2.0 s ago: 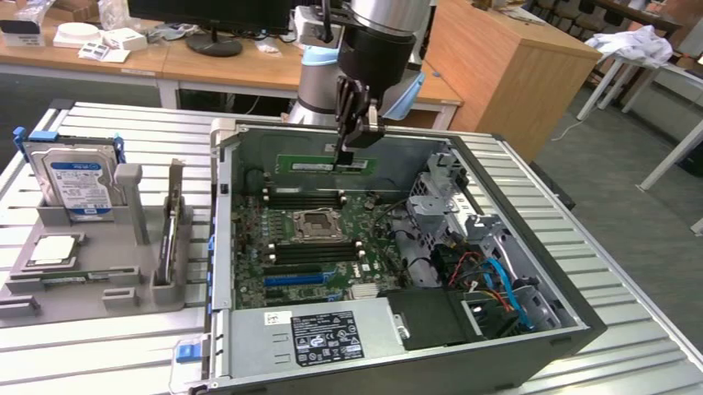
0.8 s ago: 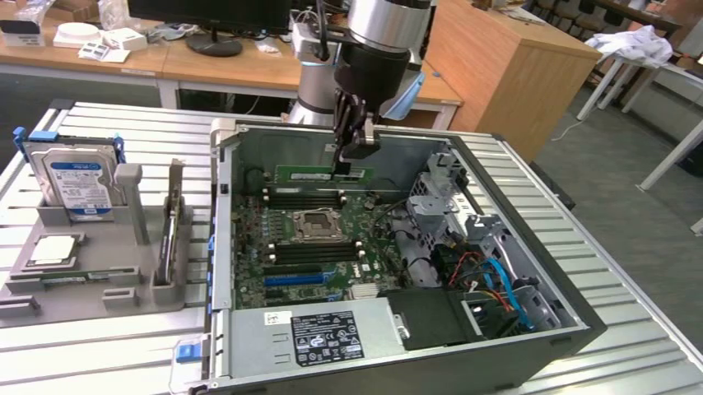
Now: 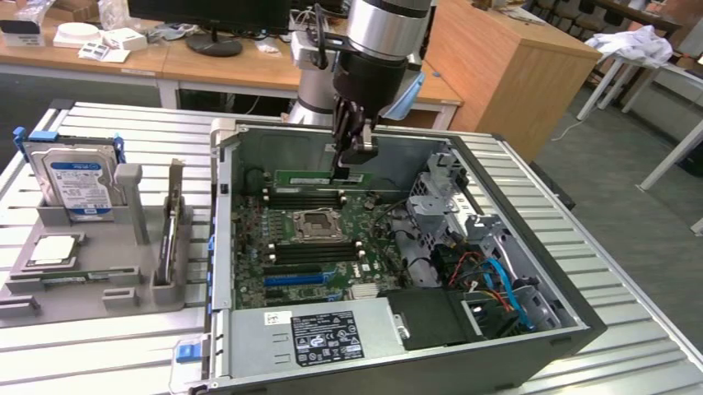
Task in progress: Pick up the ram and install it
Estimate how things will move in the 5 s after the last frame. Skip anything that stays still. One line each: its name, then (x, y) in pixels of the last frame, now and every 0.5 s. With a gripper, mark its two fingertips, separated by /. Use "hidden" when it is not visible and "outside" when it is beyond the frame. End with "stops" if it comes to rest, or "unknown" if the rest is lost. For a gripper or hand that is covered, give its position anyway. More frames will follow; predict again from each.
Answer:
black robot gripper: (339, 179)/(339, 176) (339, 182)/(339, 178) (339, 183)/(339, 180) (338, 185)/(338, 182) (338, 186)/(338, 183) (338, 187)/(338, 183) (340, 187)/(340, 184) (342, 188)/(342, 184) stops

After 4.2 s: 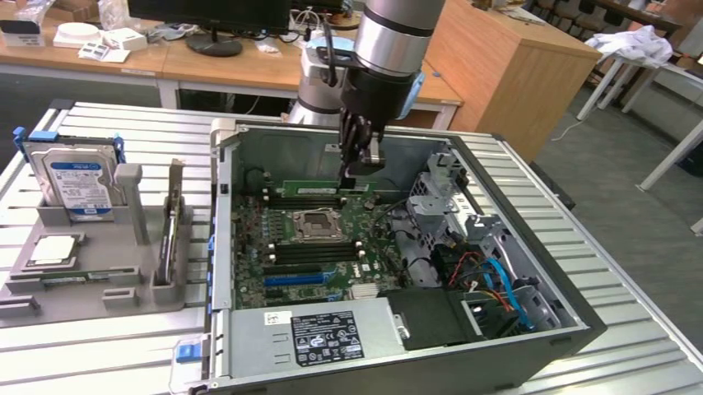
black robot gripper: (347, 189)/(347, 185) (347, 190)/(347, 187) (347, 191)/(347, 188) (346, 193)/(346, 190) (346, 194)/(346, 191) (345, 196)/(345, 192) (344, 197)/(344, 194) (344, 199)/(344, 195) stops

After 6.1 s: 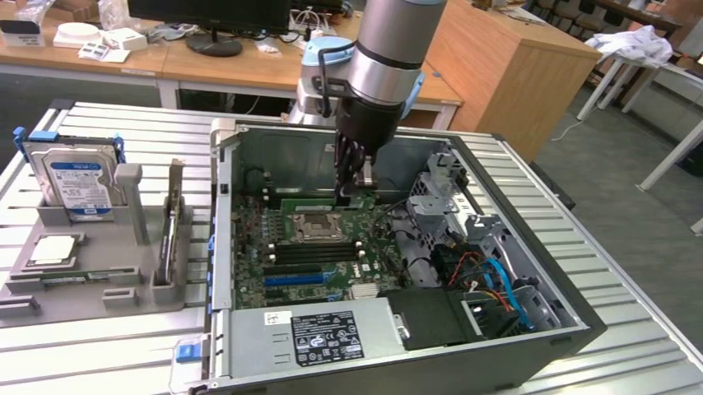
green RAM stick: (325, 205) (324, 207) (324, 209) (324, 210) (324, 212) (323, 213) (323, 215) stops
black robot gripper: (342, 206)/(342, 202) (342, 208)/(342, 204) (341, 209)/(341, 206) (341, 210)/(341, 207) (340, 212)/(340, 209) (340, 213)/(340, 210) (339, 215)/(339, 212) stops

